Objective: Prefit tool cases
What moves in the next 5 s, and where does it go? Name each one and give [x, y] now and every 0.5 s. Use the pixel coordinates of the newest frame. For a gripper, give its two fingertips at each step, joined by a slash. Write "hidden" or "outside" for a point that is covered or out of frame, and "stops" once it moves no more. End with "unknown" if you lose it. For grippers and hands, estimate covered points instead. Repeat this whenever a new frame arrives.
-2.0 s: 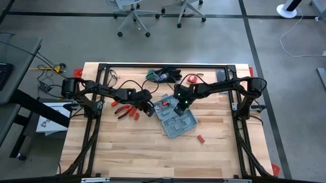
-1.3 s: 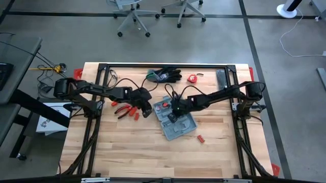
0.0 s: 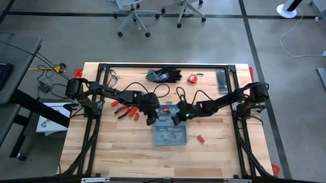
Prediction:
robot's left gripper: [158, 117]/[158, 117] [161, 120]/[161, 120] [161, 122]/[161, 122] [161, 123]/[161, 123] [163, 113]/[163, 113] [163, 111]/[163, 111] [164, 114]/[164, 114] [163, 108]/[163, 108] [162, 112]/[162, 112] [163, 112]/[163, 112] [161, 99]/[161, 99]
robot's right gripper: [172, 118]/[172, 118] [171, 114]/[171, 114] [170, 115]/[170, 115] [171, 110]/[171, 110] [170, 114]/[170, 114] [170, 114]/[170, 114] [170, 112]/[170, 112] [168, 114]/[168, 114] [168, 111]/[168, 111] [167, 108]/[167, 108] [167, 107]/[167, 107]

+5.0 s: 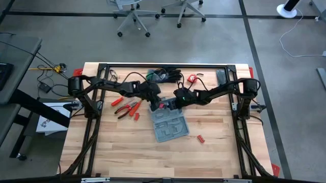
gray plastic tool case: [169, 120] [168, 121] [162, 127] [167, 126] [167, 126] [169, 125] [172, 125] [173, 123] stops
small red bit holder: [161, 105] [162, 106] [162, 110] [167, 109] [167, 109] [167, 109] [165, 109] [165, 108] [166, 107] [168, 107] [169, 107]
robot's left gripper: [161, 99]/[161, 99] [161, 100]/[161, 100] [163, 104]/[163, 104] [160, 102]/[160, 102] [154, 113]/[154, 113] [152, 121]/[152, 121] [155, 121]/[155, 121] [154, 122]/[154, 122] [162, 109]/[162, 109] [167, 109]/[167, 109] [167, 108]/[167, 108]
robot's right gripper: [167, 107]/[167, 107] [167, 107]/[167, 107] [168, 109]/[168, 109] [173, 109]/[173, 109] [174, 112]/[174, 112] [172, 111]/[172, 111] [170, 112]/[170, 112] [171, 111]/[171, 111] [172, 110]/[172, 110] [172, 110]/[172, 110] [172, 107]/[172, 107]

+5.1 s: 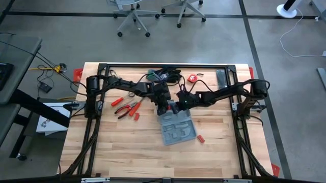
gray plastic tool case: [176, 123] [178, 123] [179, 124] [180, 126] [181, 127] [180, 127] [179, 128] [176, 130] [175, 132] stops
small red bit holder: [169, 107] [168, 108] [169, 109] [170, 110] [171, 111] [170, 111] [169, 113] [168, 114] stops
robot's right gripper: [173, 107]/[173, 107] [174, 109]/[174, 109] [176, 108]/[176, 108] [177, 109]/[177, 109] [173, 109]/[174, 108] [174, 109]/[177, 107] [172, 112]/[172, 112] [172, 113]/[172, 113] [173, 116]/[173, 116] [171, 115]/[171, 115] [174, 115]/[174, 115]

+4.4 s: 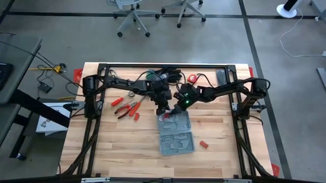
small red bit holder: [167, 115] [168, 116] [170, 116] [169, 116] [169, 117] [167, 117] [166, 117] [166, 116] [164, 117] [163, 121] [162, 121]
robot's left gripper: [169, 109]/[169, 109] [169, 110]/[169, 110] [169, 115]/[169, 115] [169, 111]/[169, 111] [168, 112]/[168, 112] [168, 118]/[168, 118] [166, 112]/[166, 112] [166, 112]/[166, 112] [164, 112]/[164, 112] [154, 117]/[154, 117] [157, 117]/[157, 117]
robot's right gripper: [170, 115]/[170, 115] [175, 115]/[175, 115] [175, 116]/[175, 116] [172, 116]/[172, 116] [173, 118]/[173, 118] [173, 118]/[173, 118] [171, 117]/[171, 117] [170, 117]/[170, 117] [168, 119]/[168, 119] stops

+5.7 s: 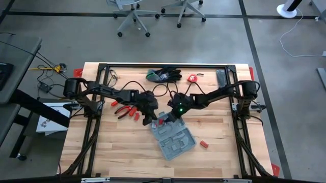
gray plastic tool case: [172, 136] [172, 135] [172, 134] [172, 134] [175, 131] [175, 131] [175, 130] [176, 130] [178, 127] [178, 127] [182, 126]
small red bit holder: [160, 121] [161, 121] [161, 120] [161, 120] [164, 119] [163, 119] [163, 118] [164, 116] [167, 113] stops
robot's left gripper: [157, 119]/[157, 119] [159, 120]/[159, 120] [161, 122]/[161, 122] [161, 122]/[161, 122] [161, 120]/[161, 120] [162, 118]/[162, 118] [162, 107]/[162, 107] [160, 108]/[160, 108] [162, 110]/[162, 110] [162, 110]/[162, 110] [163, 114]/[163, 114]
robot's right gripper: [165, 122]/[165, 122] [166, 123]/[166, 123] [166, 122]/[166, 122] [166, 121]/[166, 121] [169, 116]/[169, 115] [171, 123]/[172, 122] [169, 123]/[169, 123] [168, 124]/[168, 124] [171, 121]/[171, 121] [173, 116]/[173, 116] [172, 111]/[172, 111]

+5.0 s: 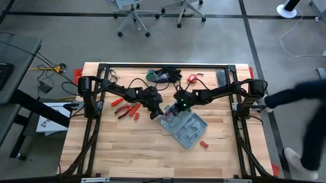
robot's right gripper: [172, 111]/[172, 111] [175, 117]/[175, 117] [172, 111]/[172, 111] [171, 111]/[171, 111] [171, 117]/[171, 117] [174, 114]/[174, 114] [170, 113]/[170, 113] [178, 115]/[178, 115] [170, 116]/[170, 116] stops

